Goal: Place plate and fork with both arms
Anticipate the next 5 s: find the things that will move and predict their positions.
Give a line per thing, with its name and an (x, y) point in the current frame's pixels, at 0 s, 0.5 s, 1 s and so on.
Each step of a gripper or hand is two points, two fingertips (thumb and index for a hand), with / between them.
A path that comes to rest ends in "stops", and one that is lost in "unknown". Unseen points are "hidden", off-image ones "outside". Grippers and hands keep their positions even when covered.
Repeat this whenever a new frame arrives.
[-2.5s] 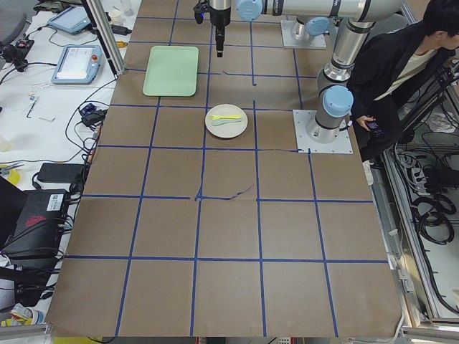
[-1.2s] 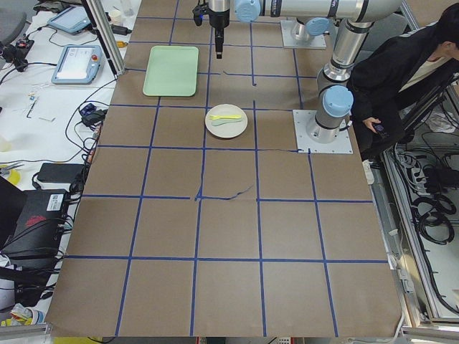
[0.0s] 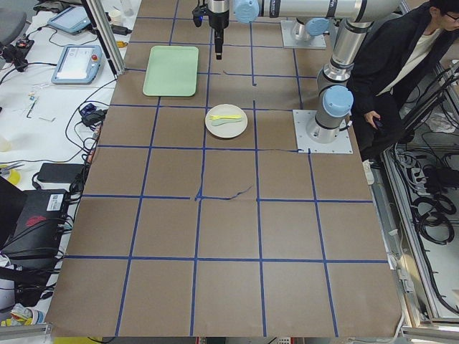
white round plate: (226, 121) (226, 121) (226, 121) (226, 121) (224, 119) (210, 102) (197, 86) (181, 72) (179, 68) stops
hand on the right: (380, 118)/(377, 129) (382, 116)/(381, 128) (382, 117)/(381, 129) (382, 119)/(380, 130) (383, 118)/(381, 129) (391, 110)/(390, 121) (398, 102)/(399, 112) (403, 88)/(408, 98) (400, 81)/(405, 90) stops
robot's left gripper: (219, 60)/(220, 48) (219, 80)/(219, 67) (220, 120)/(221, 106) (221, 142)/(222, 128) (221, 141)/(221, 136) (216, 131)/(216, 129) (195, 100)/(195, 99) (175, 80)/(175, 80) (174, 82)/(174, 81) (171, 83)/(174, 72) (185, 75)/(189, 60)

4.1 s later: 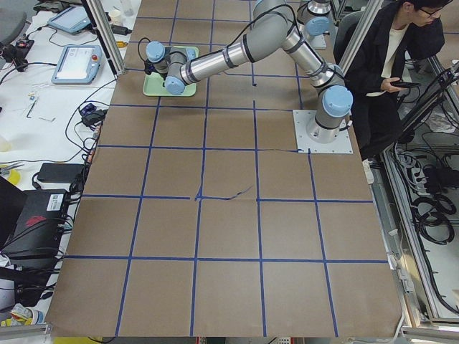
hand on the right: (399, 79)/(404, 88) (400, 79)/(404, 89) (400, 80)/(404, 90) (401, 80)/(404, 90) (401, 81)/(404, 91) (400, 81)/(404, 91) (404, 74)/(408, 84) (406, 70)/(410, 80) (407, 67)/(410, 77) stops
robot's left gripper: (173, 82)/(173, 81) (173, 83)/(177, 69) (190, 70)/(193, 55) (206, 57)/(206, 42) (210, 58)/(210, 43) (211, 59)/(211, 44) stops
robot's right gripper: outside outside (217, 0)/outside (218, 1)/outside (209, 8)/outside (183, 36)/(185, 27) (179, 57)/(181, 49) (181, 63)/(181, 60) (181, 65)/(182, 62) (183, 67)/(184, 64) (184, 69)/(184, 66)

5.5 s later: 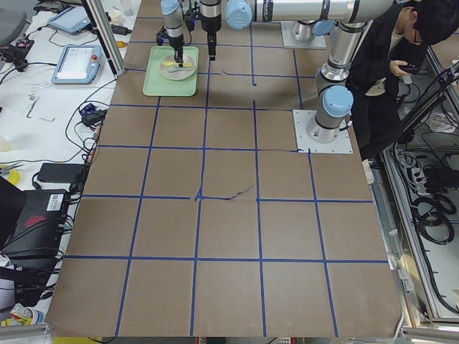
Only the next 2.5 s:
yellow plastic fork: (176, 64) (174, 51) (175, 50) (177, 54) stops
robot's right gripper: (183, 68)/(184, 66) (180, 53)/(180, 51) (182, 51)/(183, 49) (184, 55)/(184, 50) (188, 35)/(189, 24) (202, 0)/outside

